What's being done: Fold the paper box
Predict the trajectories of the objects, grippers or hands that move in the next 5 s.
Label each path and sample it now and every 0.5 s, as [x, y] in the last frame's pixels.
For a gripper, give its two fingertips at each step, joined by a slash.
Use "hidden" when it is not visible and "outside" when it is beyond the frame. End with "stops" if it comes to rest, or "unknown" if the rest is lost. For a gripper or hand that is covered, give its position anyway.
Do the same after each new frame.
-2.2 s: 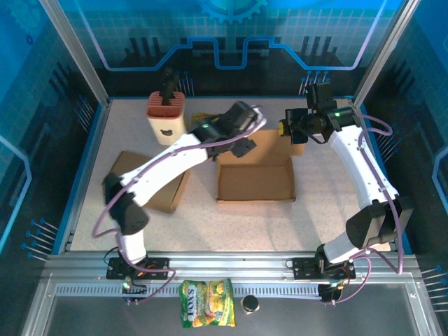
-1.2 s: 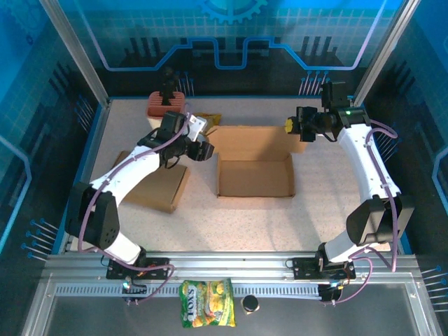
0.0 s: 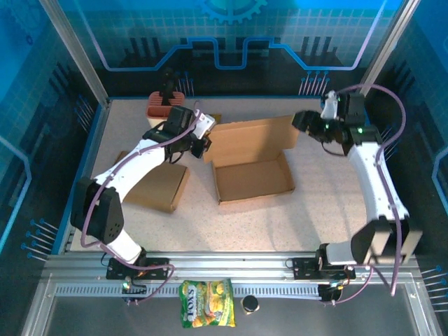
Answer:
brown cardboard box: [251, 160] [248, 158] [248, 158] [249, 152] [256, 143] [259, 142] [260, 150] [263, 159] [266, 162] stops
robot's left gripper: [209, 143]/[209, 144] [206, 144]/[206, 144] [206, 141]/[206, 141] [207, 137]/[207, 137] [223, 120]/[223, 120] [225, 125]/[226, 125] [228, 131]/[228, 131] [233, 133]/[233, 133] [233, 136]/[233, 136] stops
robot's right gripper: [293, 121]/[304, 127] [289, 133]/[303, 130] [285, 130]/[294, 128] [287, 128]/[288, 128] [299, 124]/[299, 124] [293, 135]/[294, 135] [287, 142]/[298, 144] [285, 158]/[302, 166] [281, 161]/[297, 171] [312, 122]/[326, 137] [299, 138]/[311, 153]

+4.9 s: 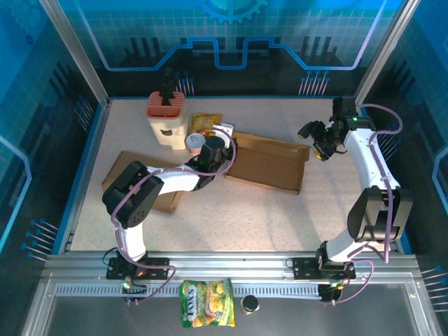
brown cardboard box: [267, 161] [266, 160] [263, 162] [261, 162] [262, 165] [262, 165] [260, 166] [258, 171] [256, 172] [254, 172] [252, 171]
robot's left gripper: [233, 137]/[233, 137] [232, 140]/[232, 140] [224, 159]/[235, 160] [215, 175]/[229, 175] [217, 136]/[232, 134] [224, 148]/[237, 148] [228, 154]/[235, 154] [221, 169]/[223, 169] [216, 164]/[224, 162] [217, 174]/[223, 173] [216, 173]/[217, 173]
robot's right gripper: [301, 137]/[314, 152] [295, 148]/[304, 159] [292, 164]/[302, 171] [292, 170]/[305, 178] [290, 178]/[305, 184] [288, 178]/[303, 184] [287, 178]/[299, 182] [284, 175]/[295, 179] [281, 171]/[296, 178] [279, 171]/[294, 180] [276, 169]/[291, 179]

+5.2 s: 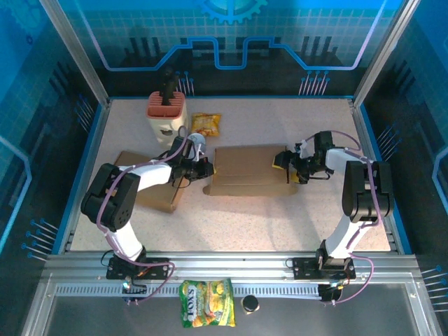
brown cardboard box: [251, 171] [249, 168] [250, 170] [253, 176] [253, 187] [254, 185] [253, 177] [252, 174] stops
robot's left gripper: [213, 172]/[214, 172] [211, 172]/[212, 171] [207, 158]/[217, 162] [226, 178]/[229, 204] [227, 173]/[228, 198] [236, 170]/[237, 191] [237, 168]/[240, 184] [235, 163]/[239, 176] stops
robot's right gripper: [273, 166]/[286, 177] [267, 163]/[274, 172] [271, 160]/[275, 169] [274, 168]/[278, 181] [274, 181]/[277, 194] [275, 180]/[278, 199] [302, 152]/[302, 176] [279, 160]/[289, 177] [269, 162]/[279, 177] [270, 167]/[278, 178] [292, 137]/[303, 144]

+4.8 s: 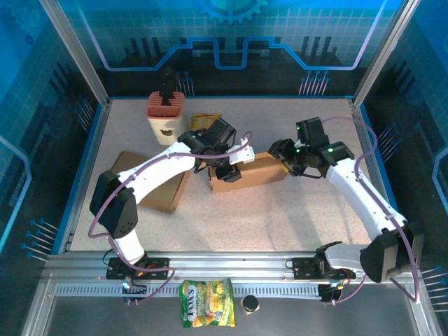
robot's left gripper: [236, 165]/[239, 176] [234, 169]/[236, 179] [232, 170]/[234, 179] [233, 171]/[235, 179] [233, 171]/[235, 179] [234, 168]/[236, 176] [233, 169]/[235, 176] [232, 168]/[235, 176] [230, 159]/[236, 173] [221, 145]/[232, 159] [193, 162]/[203, 168]
robot's right gripper: [271, 154]/[282, 165] [289, 144]/[300, 145] [284, 154]/[293, 153] [288, 159]/[295, 157] [292, 157]/[292, 157] [289, 157]/[289, 157] [289, 159]/[289, 159] stops

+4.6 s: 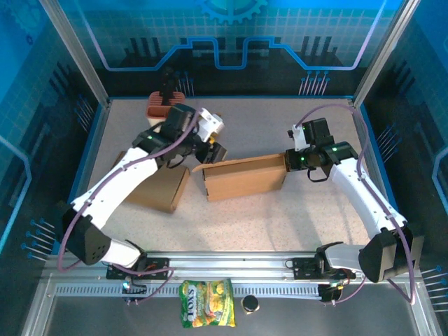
robot's left gripper: [214, 142]/[225, 151] [191, 166]/[201, 171] [190, 167]/[200, 172] [194, 167]/[200, 171] [199, 167]/[200, 167] [201, 165]/[201, 165] [201, 169]/[201, 170] [201, 173]/[201, 173] [202, 172]/[202, 172] [203, 172]/[203, 172] [197, 167]/[207, 168]
robot's right gripper: [287, 161]/[288, 161] [287, 161]/[287, 161] [287, 161]/[287, 161] [287, 161]/[287, 161] [285, 161]/[286, 161] [284, 163]/[284, 163] [284, 164]/[284, 164] [281, 168]/[291, 168] [280, 160]/[288, 180] [282, 162]/[284, 176] [283, 166]/[286, 178]

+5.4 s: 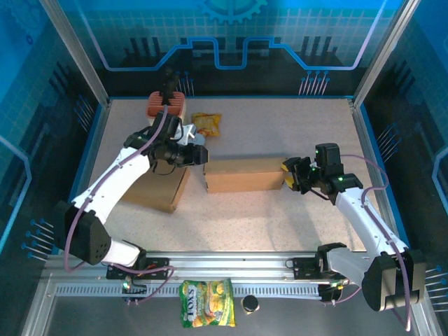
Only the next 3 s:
brown cardboard box: [245, 175] [245, 176] [251, 184] stops
robot's left gripper: [198, 161]/[208, 160] [199, 173]/[207, 172] [208, 196]/[215, 196] [203, 195]/[214, 193] [147, 156]/[171, 148] [134, 173]/[157, 167] [140, 160]/[163, 157]
robot's right gripper: [283, 167]/[286, 178] [283, 168]/[286, 179] [293, 188]/[298, 198] [292, 199]/[303, 212] [304, 161]/[328, 169] [294, 167]/[318, 167] [296, 159]/[320, 158]

